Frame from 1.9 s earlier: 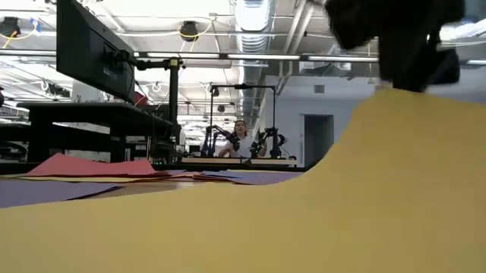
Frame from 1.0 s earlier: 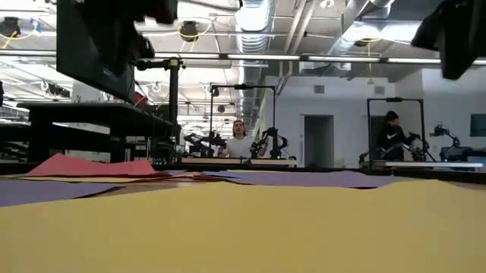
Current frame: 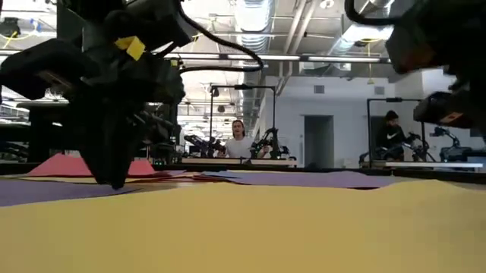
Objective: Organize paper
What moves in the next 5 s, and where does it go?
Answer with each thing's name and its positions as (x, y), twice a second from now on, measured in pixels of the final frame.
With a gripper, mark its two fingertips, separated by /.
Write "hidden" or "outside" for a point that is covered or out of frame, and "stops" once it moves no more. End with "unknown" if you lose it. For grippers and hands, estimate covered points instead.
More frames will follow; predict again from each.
left gripper: (111, 186)/(118, 189) (127, 184)/(136, 189) (148, 184)/(159, 188) (147, 188)/(161, 189) (147, 192)/(162, 192) (131, 178)/(145, 178) (109, 160)/(123, 159) (88, 141)/(102, 141) outside outside outside
right gripper: (484, 182)/(484, 182) (483, 195)/(484, 195) (481, 197)/(484, 198) (480, 197)/(484, 198) (467, 198)/(482, 201) (469, 189)/(483, 191) (477, 177)/(484, 179) (484, 165)/(484, 166) outside outside outside

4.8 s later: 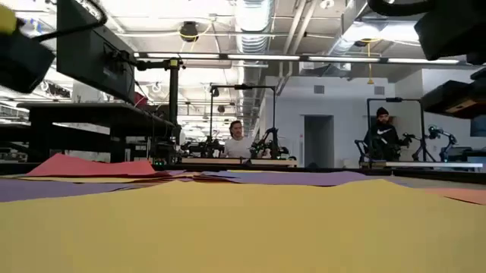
left gripper: outside outside outside outside (0, 177)/(0, 175) (0, 174)/(0, 174) outside (15, 72)/(32, 71) (0, 167)/(0, 155) outside outside

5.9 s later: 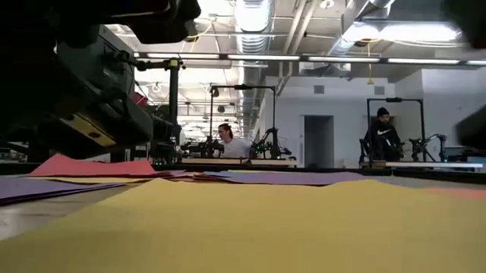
yellow paper sheet: (260, 229) (250, 228) stops
purple paper sheet: (307, 179) (307, 179) (307, 179) (307, 179) (307, 179) (307, 179) (307, 179) (307, 179) (309, 177) (313, 173) (317, 169)
left gripper: (0, 190)/(0, 182) outside outside outside outside (174, 65)/(207, 71) (202, 105)/(236, 113) (221, 147)/(258, 156) (221, 155)/(260, 165) (221, 152)/(260, 161) (220, 149)/(260, 157)
right gripper: outside outside outside outside outside (348, 51)/(355, 58) (345, 99)/(356, 106) (342, 154)/(355, 159) (344, 165)/(353, 168) (347, 159)/(353, 161) (350, 152)/(353, 154)

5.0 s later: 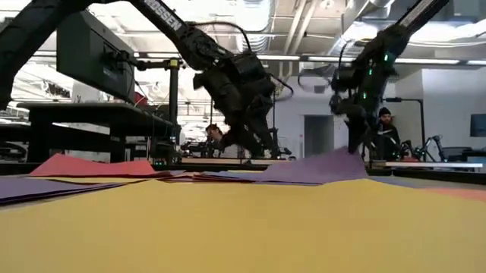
purple paper sheet: (317, 169) (305, 139) (293, 108) (295, 98) (305, 100) (307, 100) (308, 99) (310, 99) (314, 97) (321, 94) (323, 94)
left gripper: (220, 149)/(260, 157) (229, 115)/(254, 114) (237, 80)/(248, 70) (242, 66)/(247, 56) (246, 63)/(252, 57) (261, 51)/(268, 47) (270, 55)/(276, 52) (279, 60)/(283, 57) (279, 61)/(284, 57) (277, 61)/(284, 55) (260, 53)/(267, 42)
right gripper: (350, 152)/(353, 154) (343, 102)/(346, 104) (337, 52)/(339, 54) (333, 28)/(336, 31) (333, 23)/(335, 25) (333, 20)/(335, 22) (332, 18)/(335, 21) (332, 16)/(334, 19) (343, 17)/(346, 20) (361, 19)/(365, 22) (368, 29)/(372, 33)

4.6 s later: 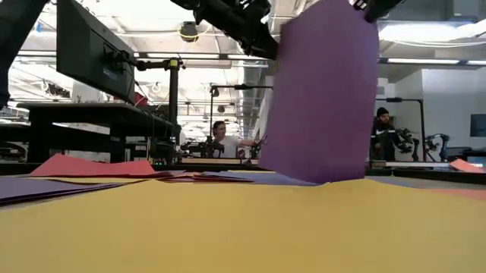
purple paper sheet: (323, 93) (328, 94) (334, 103) (317, 108) (305, 109) (301, 109) (294, 111) (284, 111) (268, 104) (232, 72) (166, 39)
left gripper: (277, 61)/(284, 55) (259, 50)/(265, 39) (260, 38)/(262, 21) (257, 35)/(264, 16) (262, 34)/(267, 14) (246, 51)/(270, 21) (233, 63)/(268, 45) (237, 60)/(259, 60) (237, 46)/(242, 47) (215, 2)/(221, 2) outside
right gripper: (364, 20)/(369, 23) (367, 32)/(371, 35) (354, 51)/(358, 54) (341, 58)/(343, 61) (336, 57)/(339, 60) (334, 56)/(336, 59) (325, 51)/(328, 54) (317, 43)/(320, 46) (315, 26)/(318, 30) (323, 8)/(324, 15) (318, 30)/(338, 54)

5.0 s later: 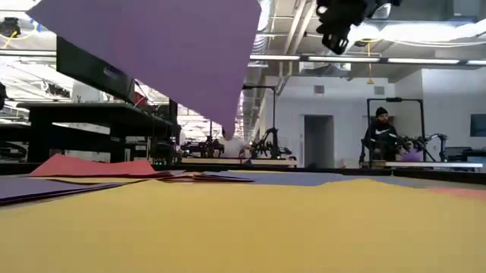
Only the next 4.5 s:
purple paper sheet: (166, 39) (133, 24) (144, 11) (118, 11) hidden hidden (74, 29) (32, 44) (32, 79) (32, 115)
right gripper: (318, 30)/(338, 54) (240, 11)/(288, 49) (199, 0)/(230, 30) (194, 0)/(217, 13) (208, 11)/(224, 20) (219, 28)/(230, 32) (224, 42)/(234, 45) outside outside outside

